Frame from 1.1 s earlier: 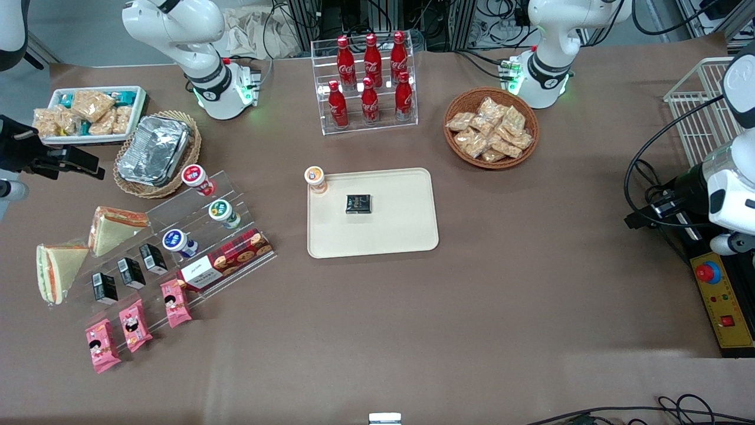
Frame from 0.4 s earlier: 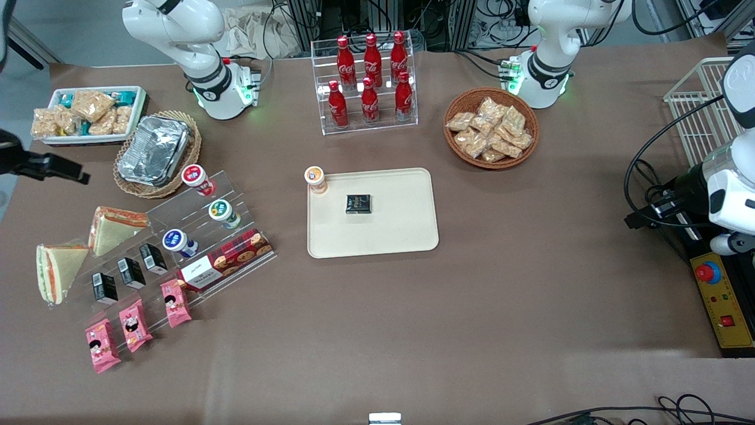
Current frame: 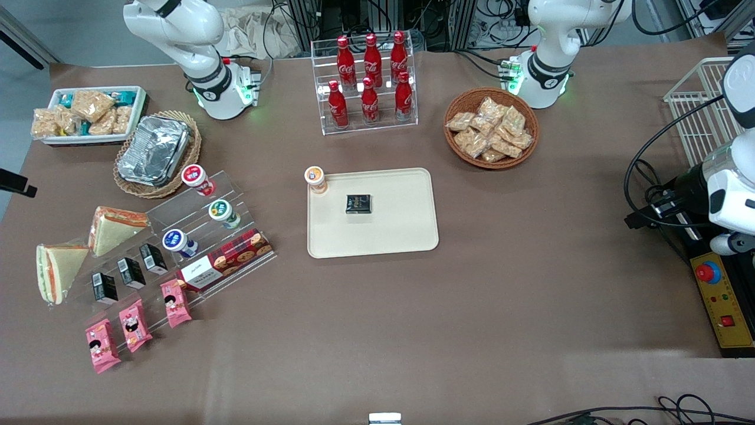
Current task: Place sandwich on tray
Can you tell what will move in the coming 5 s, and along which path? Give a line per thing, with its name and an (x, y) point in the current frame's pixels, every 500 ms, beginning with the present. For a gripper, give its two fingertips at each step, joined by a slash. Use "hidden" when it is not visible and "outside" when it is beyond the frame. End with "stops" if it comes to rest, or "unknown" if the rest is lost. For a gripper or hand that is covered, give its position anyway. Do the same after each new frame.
wrapped triangular sandwich: (58, 272) (58, 272) (58, 272) (53, 272) (46, 273) (53, 274) (100, 273) (148, 273) (235, 259) (313, 248) (376, 244)
gripper: outside/(35, 192) (6, 223)/(45, 228) (38, 241)/(73, 246) (50, 248)/(79, 252) (61, 251)/(73, 252) (33, 248)/(42, 249) (35, 250)/(44, 247) (111, 257)/(120, 252) (208, 244)/(214, 237) (299, 242)/(303, 235) (353, 242)/(354, 235)

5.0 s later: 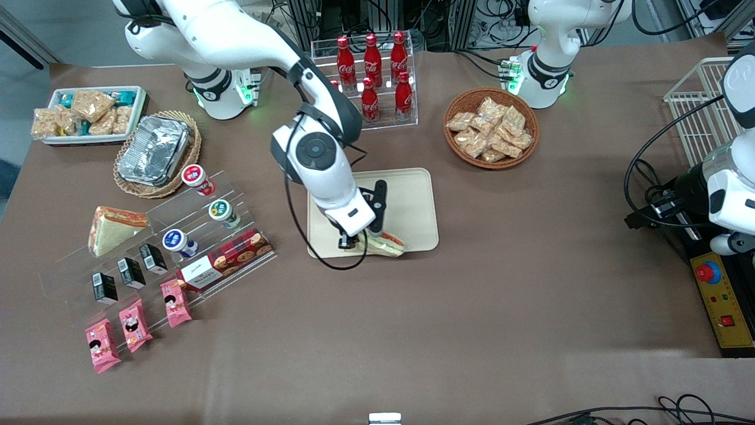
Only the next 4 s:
wrapped triangular sandwich: (381, 243) (382, 240) (375, 238) (365, 242) (359, 240) (355, 235) (352, 229) stops
gripper: (355, 241)/(356, 235) (359, 240)/(359, 234) (353, 240)/(352, 234) (343, 245)/(342, 239) (335, 253)/(337, 229) (254, 235)/(274, 203) (164, 215)/(202, 195) (70, 204)/(113, 196) (47, 206)/(85, 205)

